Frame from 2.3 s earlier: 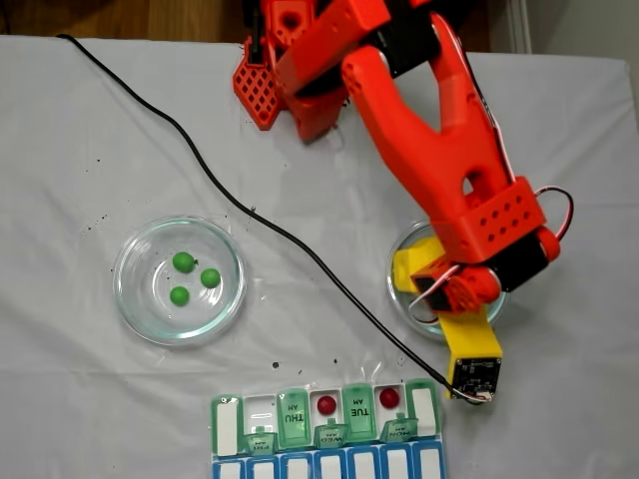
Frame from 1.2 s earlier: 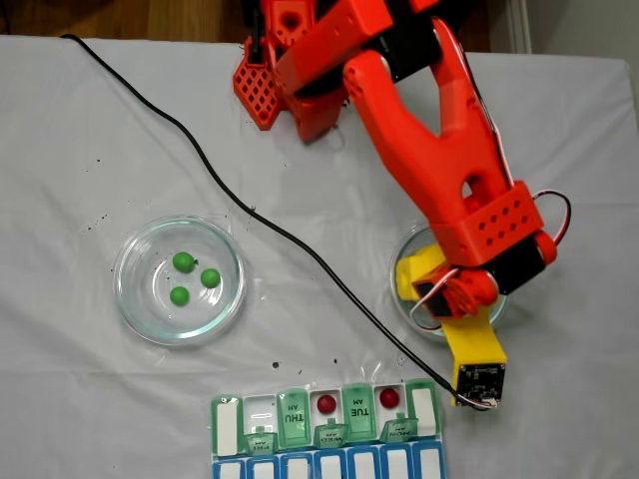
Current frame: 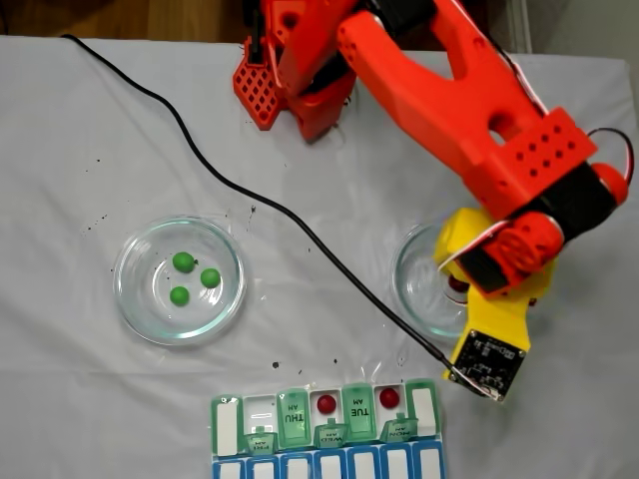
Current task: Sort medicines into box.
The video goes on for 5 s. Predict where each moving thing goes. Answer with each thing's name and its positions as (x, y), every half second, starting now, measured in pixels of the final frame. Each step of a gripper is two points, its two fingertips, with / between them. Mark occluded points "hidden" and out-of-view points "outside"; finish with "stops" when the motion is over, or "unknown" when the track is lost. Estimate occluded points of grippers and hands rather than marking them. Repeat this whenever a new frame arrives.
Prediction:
red pill: (457, 282) hidden hidden hidden hidden hidden hidden hidden hidden (256, 413) (256, 412)
gripper: (450, 275)/(462, 279) (404, 325)/(417, 333) (317, 356)/(327, 367) (271, 374)/(279, 386) (254, 380)/(261, 392) (260, 376)/(268, 387) (257, 415)/(264, 427) (258, 417)/(268, 432) (269, 386)/(278, 397) (207, 311)/(207, 311) (205, 224)/(210, 236)

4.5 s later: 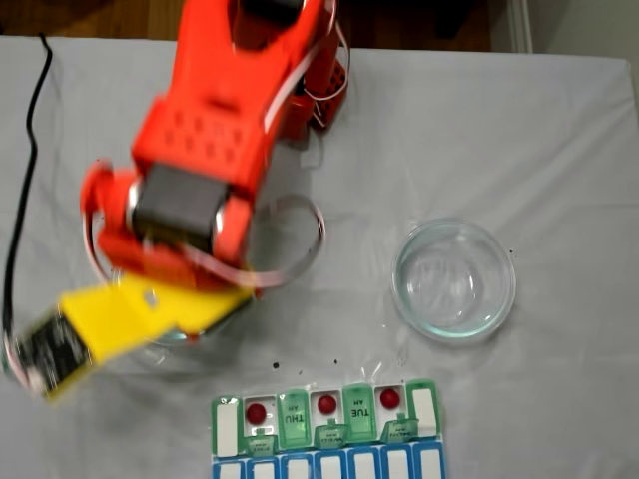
gripper: (207, 311)/(207, 311) (205, 224)/(210, 236) (200, 232)/(206, 262) (200, 247)/(203, 281) (210, 258)/(214, 291) (219, 256)/(223, 288) (217, 262)/(221, 294) (214, 267)/(219, 296) (212, 267)/(217, 294) stops

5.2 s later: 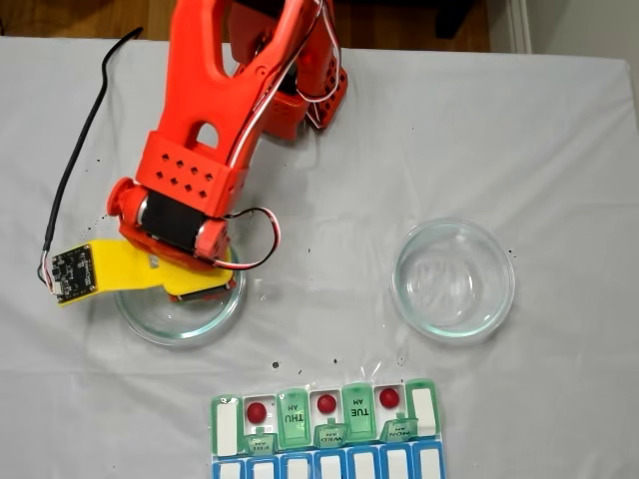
green pill: hidden hidden hidden (297, 325) hidden hidden hidden hidden (385, 418) (382, 415) (382, 414)
gripper: (211, 268)/(214, 281) (214, 263)/(218, 273) (216, 278)/(221, 289) (330, 336)/(336, 345) (356, 345)/(362, 354) (366, 368)/(373, 379) (388, 383)/(395, 393) (398, 406)/(405, 416) (406, 404)/(420, 422) (397, 390)/(407, 403) (328, 314)/(328, 314)

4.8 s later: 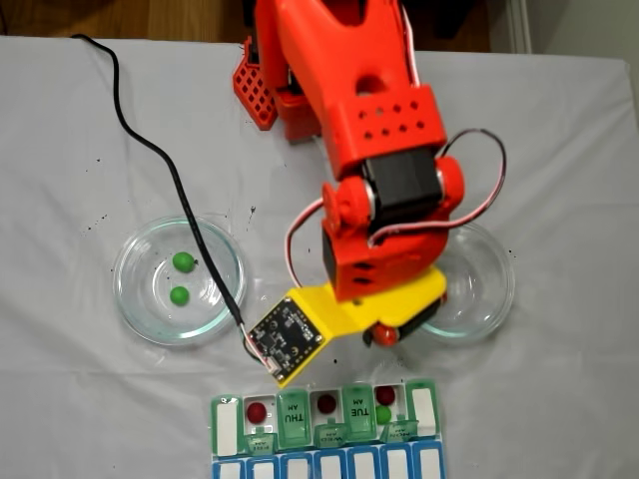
gripper: (374, 334)/(374, 334) (266, 315)/(266, 315) (229, 297)/(229, 297) (209, 280)/(211, 282) (191, 264)/(204, 275) (189, 256)/(209, 270) (183, 256)/(205, 271) (184, 262)/(211, 280) (185, 262)/(213, 279) (191, 255)/(220, 271) (181, 253)/(211, 269)

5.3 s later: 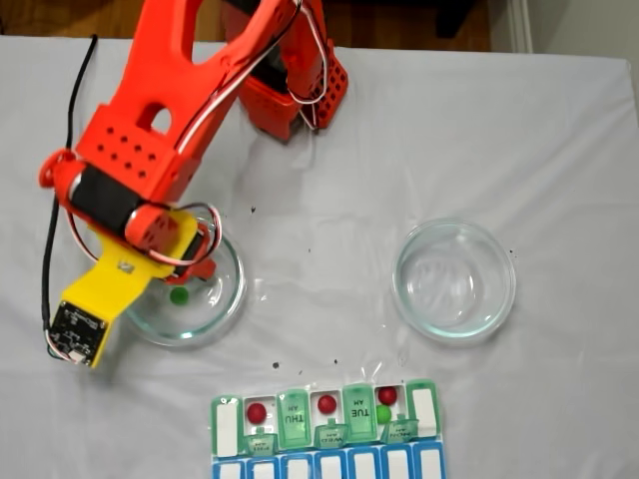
green pill: (179, 295) (179, 295) (179, 295) (179, 295) (179, 295) (179, 295) (178, 299) (177, 316) (191, 315) stops
gripper: (171, 253)/(203, 268) (161, 255)/(195, 267) (164, 251)/(195, 261) (174, 242)/(203, 254) (175, 244)/(203, 255) (169, 254)/(199, 265) (183, 252)/(208, 261) (186, 254)/(186, 254) (197, 247)/(197, 247) (194, 264)/(212, 271) (181, 299)/(212, 311)

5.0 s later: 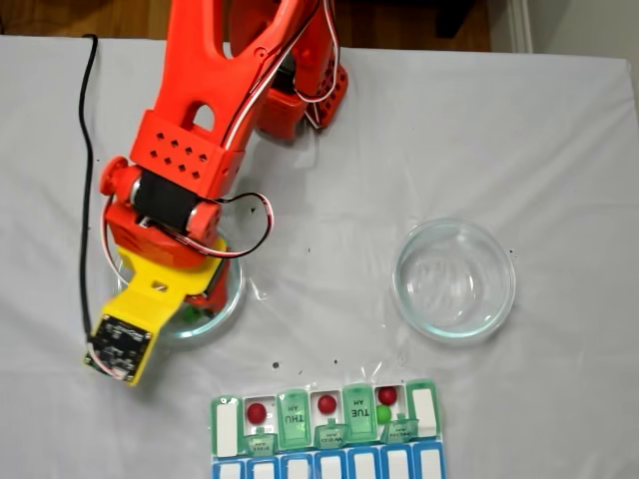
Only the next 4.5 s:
green pill: (191, 313) (188, 315) (185, 317) (183, 318) (177, 318) (175, 319) (180, 318) (189, 317) (188, 308) hidden
gripper: (181, 299)/(212, 311) (187, 322)/(221, 332) (196, 319)/(222, 329) (197, 326)/(215, 336) (200, 322)/(224, 335) (194, 330)/(218, 342) (188, 335)/(212, 346) (190, 332)/(200, 336) (190, 308)/(201, 314) (299, 364)/(307, 372)

